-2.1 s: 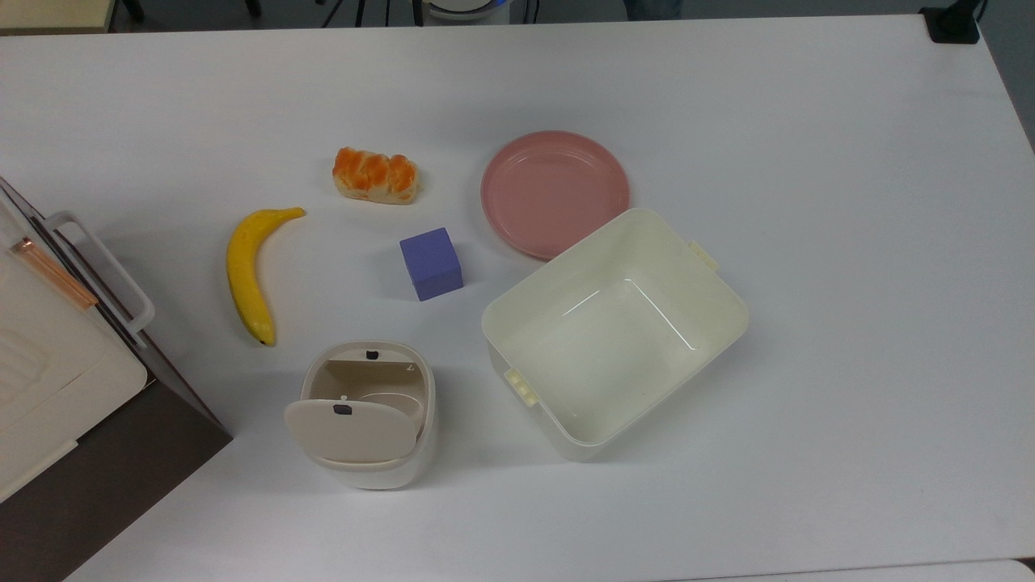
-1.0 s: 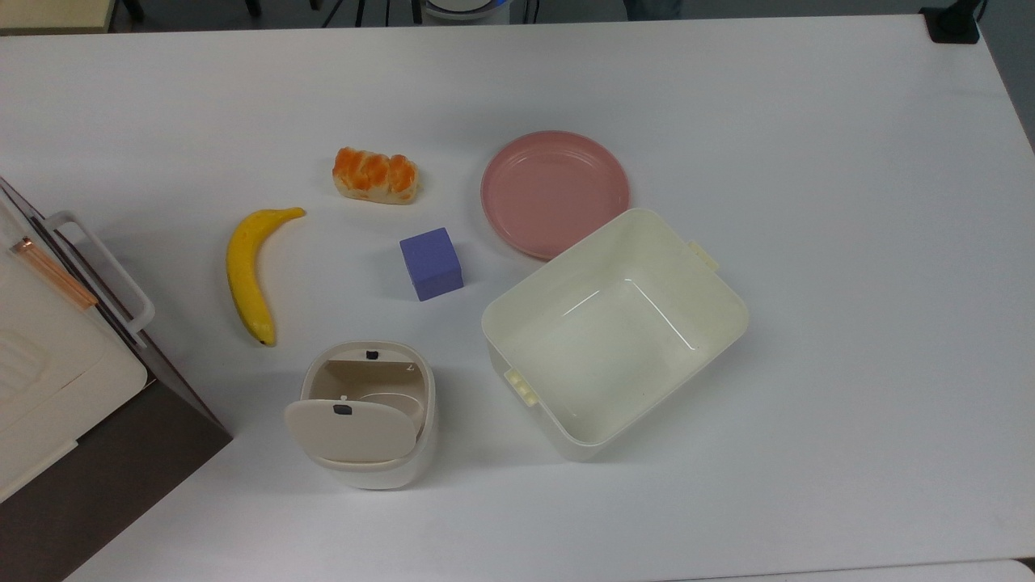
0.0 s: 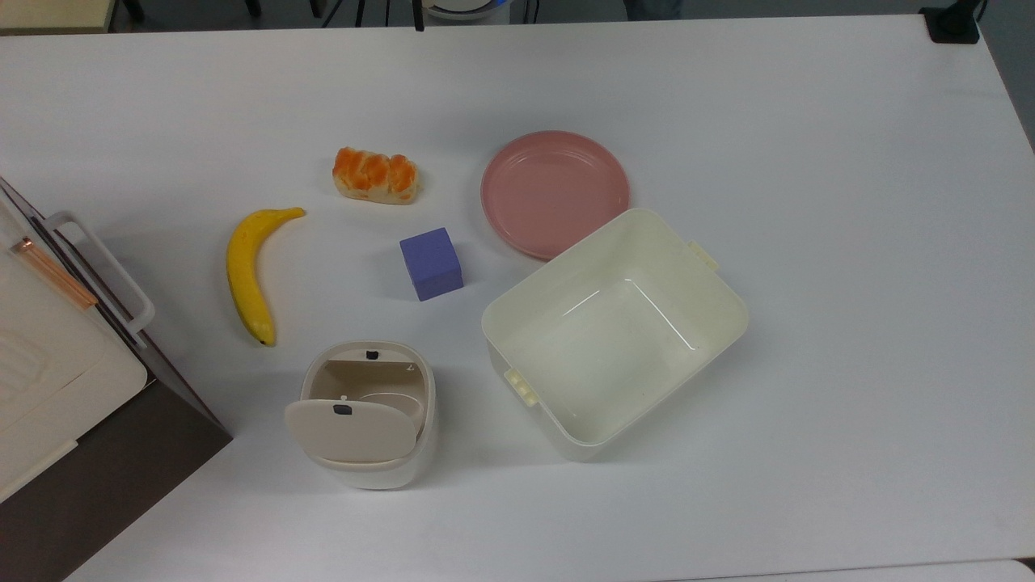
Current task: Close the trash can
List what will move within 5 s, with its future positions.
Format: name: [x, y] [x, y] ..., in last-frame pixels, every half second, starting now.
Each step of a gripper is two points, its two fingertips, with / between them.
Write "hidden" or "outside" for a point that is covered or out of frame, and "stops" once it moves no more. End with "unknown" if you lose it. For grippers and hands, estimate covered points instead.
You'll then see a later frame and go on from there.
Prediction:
gripper: [324, 13]/[417, 26] [315, 11]/[408, 26] [316, 13]/[406, 27] [354, 61]/[379, 64] [347, 175]/[348, 175] [350, 296]/[351, 296] [324, 365]/[325, 366] [340, 413]/[341, 413] [345, 425]/[346, 425] stops

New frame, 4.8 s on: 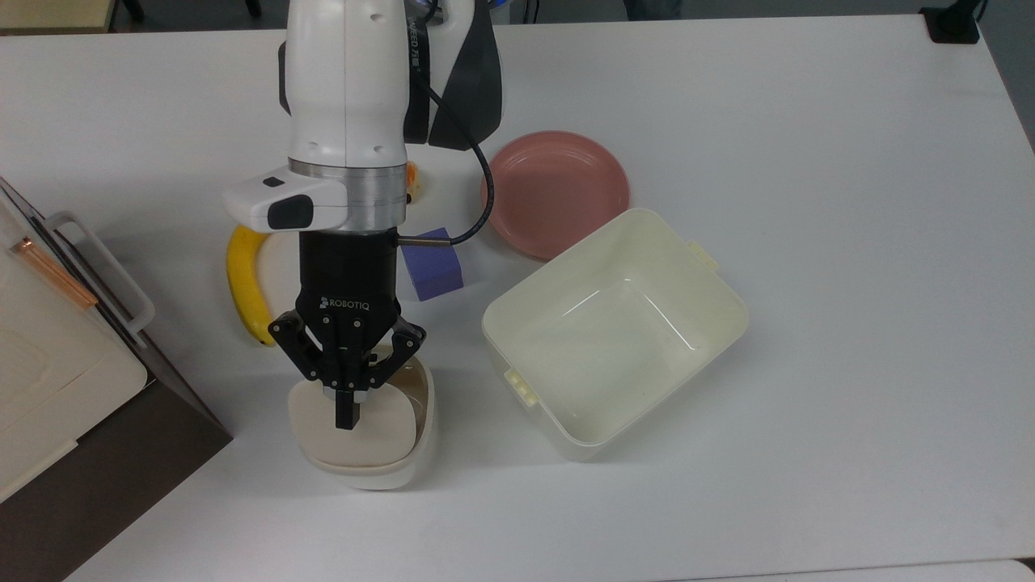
gripper: [346, 426]/[347, 426] [344, 406]/[345, 406] [327, 388]/[328, 388] [323, 362]/[324, 362] [323, 347]/[324, 347] [324, 344]/[325, 344] [326, 344]/[327, 344] [296, 346]/[297, 346] [315, 376]/[316, 377] [350, 412]/[351, 412] [359, 431]/[360, 431]

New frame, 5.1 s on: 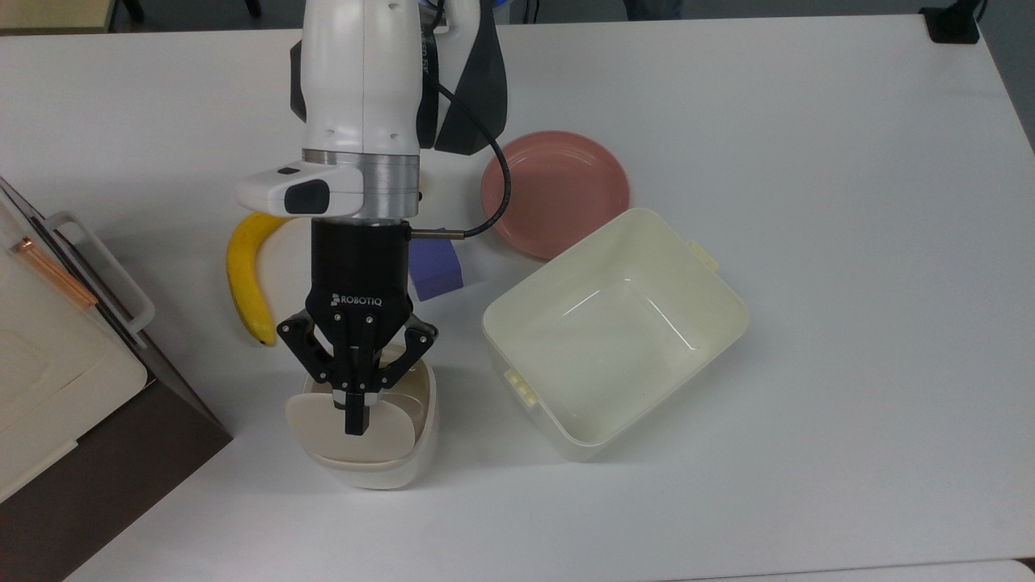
beige lidded trash can: [365, 415] [360, 425] [377, 403] stops
gripper: [356, 432]/[357, 432] [338, 435]/[339, 435] [335, 431]/[336, 431] [317, 419]/[318, 419] [322, 383]/[323, 383] [329, 379]/[330, 380] [355, 379]/[356, 379] [378, 380]/[379, 380] [378, 379]/[379, 379] [326, 366]/[327, 366] [307, 269]/[308, 269]

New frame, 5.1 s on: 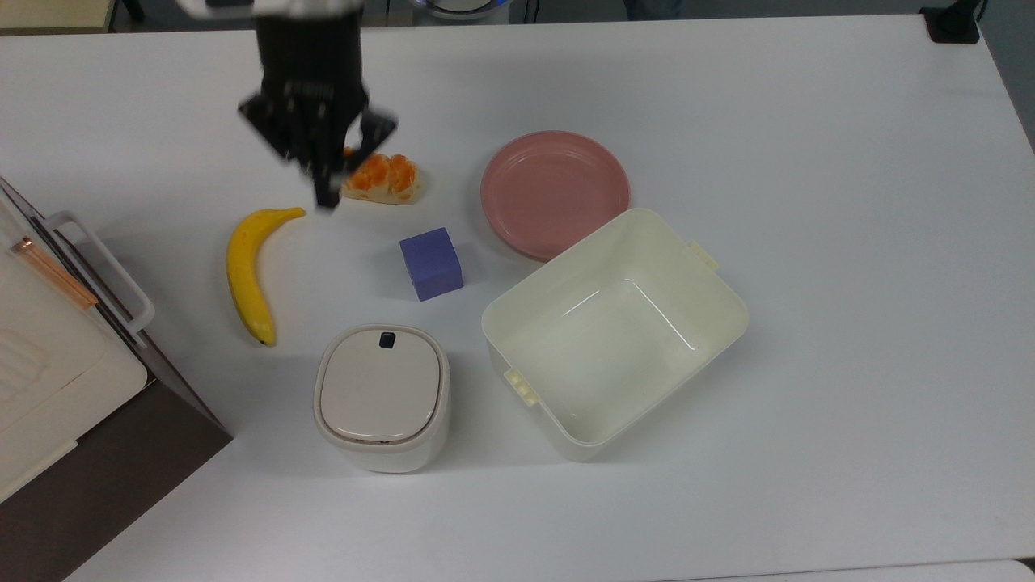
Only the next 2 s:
gripper: [324, 216]/[324, 217] [364, 39]/[364, 39] outside outside outside

